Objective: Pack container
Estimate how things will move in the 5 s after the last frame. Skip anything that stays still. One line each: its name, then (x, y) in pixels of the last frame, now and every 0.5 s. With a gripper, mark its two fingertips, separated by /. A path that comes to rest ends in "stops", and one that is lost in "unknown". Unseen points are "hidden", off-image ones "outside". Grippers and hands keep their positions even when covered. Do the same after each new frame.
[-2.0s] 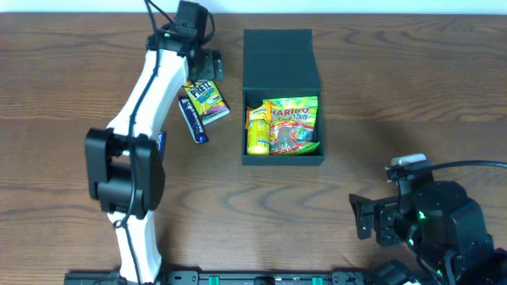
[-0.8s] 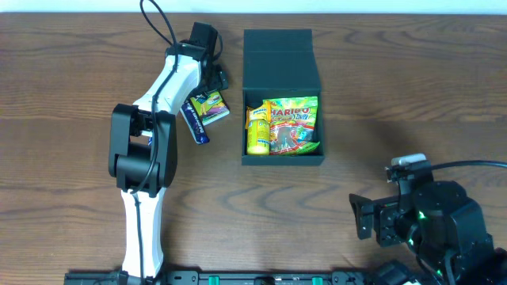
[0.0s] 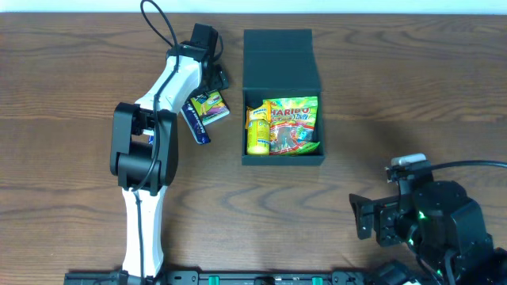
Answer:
green Pretz snack box: (207, 101) (207, 102) (208, 90) (239, 94) (290, 110) (302, 118) (302, 125) stops
left gripper: (220, 89)/(191, 101) (218, 91)/(193, 102) (218, 79)/(194, 90) (250, 82)/(226, 88) (304, 103)/(276, 103) (316, 111)/(287, 112) (317, 118)/(287, 120) (316, 117)/(287, 121) (315, 115)/(285, 119) (316, 116)/(285, 120) (318, 127)/(288, 127)

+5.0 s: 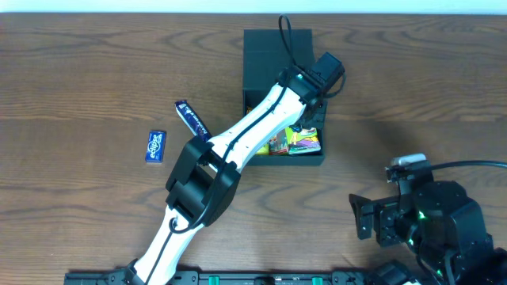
dark blue Dairy Milk bar: (194, 123) (194, 123) (194, 123) (194, 123) (194, 123) (194, 123) (194, 123) (194, 123) (202, 116) (222, 101) (250, 98)
left gripper: (318, 127)/(288, 127) (313, 120)/(288, 120) (301, 117)/(276, 118) (289, 114)/(265, 116) (269, 108)/(245, 113) (215, 95)/(195, 103) (210, 104)/(192, 113) (206, 113)/(189, 124) (212, 113)/(196, 122) (232, 98)/(216, 104) (259, 97)/(244, 99)

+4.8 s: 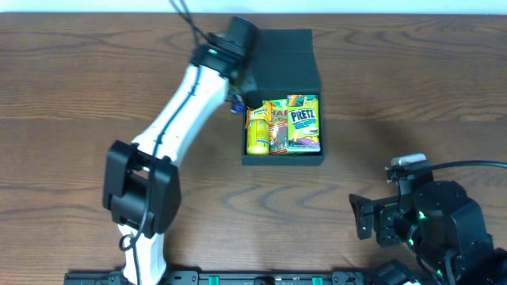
dark blue Dairy Milk bar: (235, 90) (277, 112) (275, 122) (273, 127) stops
blue Eclipse gum pack: hidden (156, 146) (156, 146) hidden (156, 146) (156, 146) (156, 146) (156, 146) (156, 148) (162, 129) (213, 110)
left gripper: (245, 89)/(230, 91) (285, 113)/(271, 113) (288, 117)/(269, 117) (249, 104)/(226, 104) (194, 103)/(166, 105) (174, 129)/(141, 132) (169, 143)/(138, 147) (167, 145)/(140, 150) (164, 146)/(145, 151) (168, 127)/(152, 131) (220, 110)/(205, 112)

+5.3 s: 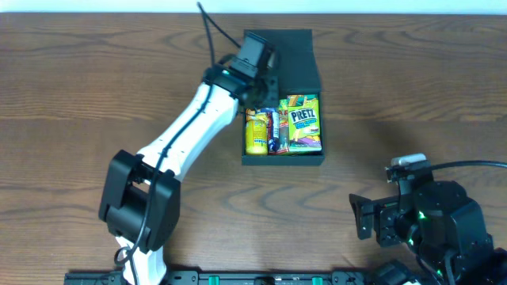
blue Eclipse gum pack: (261, 101) (280, 123) stops
left gripper: (269, 103)/(254, 101) (289, 126)/(273, 124) (290, 127)/(270, 127) (262, 95)/(236, 95) (232, 67)/(206, 69) (221, 62)/(200, 68) (223, 53)/(211, 58) (229, 49)/(222, 53) (235, 54)/(230, 59) (233, 66)/(230, 70) (237, 72)/(234, 76)
right gripper: (351, 196)/(360, 237) (351, 196)/(360, 237) (351, 196)/(360, 237) (351, 196)/(360, 237) (350, 193)/(360, 235) (349, 189)/(358, 231) (358, 134)/(358, 173) (364, 85)/(358, 111) (353, 76)/(349, 90) (335, 73)/(334, 80) (324, 70)/(324, 76)

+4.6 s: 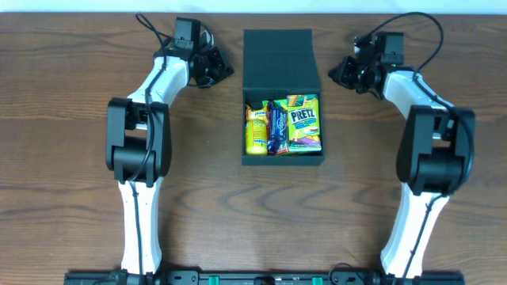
dark green box with hinged lid: (282, 98) (281, 98) (280, 90) (282, 85) (283, 111) (283, 127) stops
left gripper: (233, 70)/(230, 74) (239, 72)/(236, 76) (240, 69)/(238, 74) (240, 59)/(238, 64) (235, 63)/(233, 68) (226, 77)/(224, 81) (223, 108)/(219, 117) (214, 165)/(205, 188) (203, 214)/(188, 252) (202, 202)/(190, 240) (201, 189)/(191, 229)
right gripper: (330, 72)/(330, 77) (322, 69)/(322, 75) (321, 53)/(320, 63) (324, 47)/(323, 60) (314, 66)/(314, 72) (321, 60)/(322, 62) (337, 76)/(338, 79) (338, 148)/(339, 152) (333, 224)/(333, 229) (337, 223)/(326, 233) (340, 222)/(319, 237)

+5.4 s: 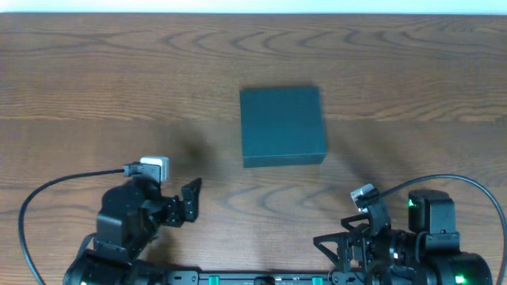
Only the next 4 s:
left gripper: (200, 179)/(193, 219) (176, 185)/(176, 222) (169, 189)/(173, 223) stops
right gripper: (342, 221)/(314, 240) (342, 221)/(314, 240) (342, 221)/(314, 240) (342, 221)/(314, 240) (344, 219)/(315, 238) (343, 217)/(315, 231) (340, 214)/(313, 222) stops

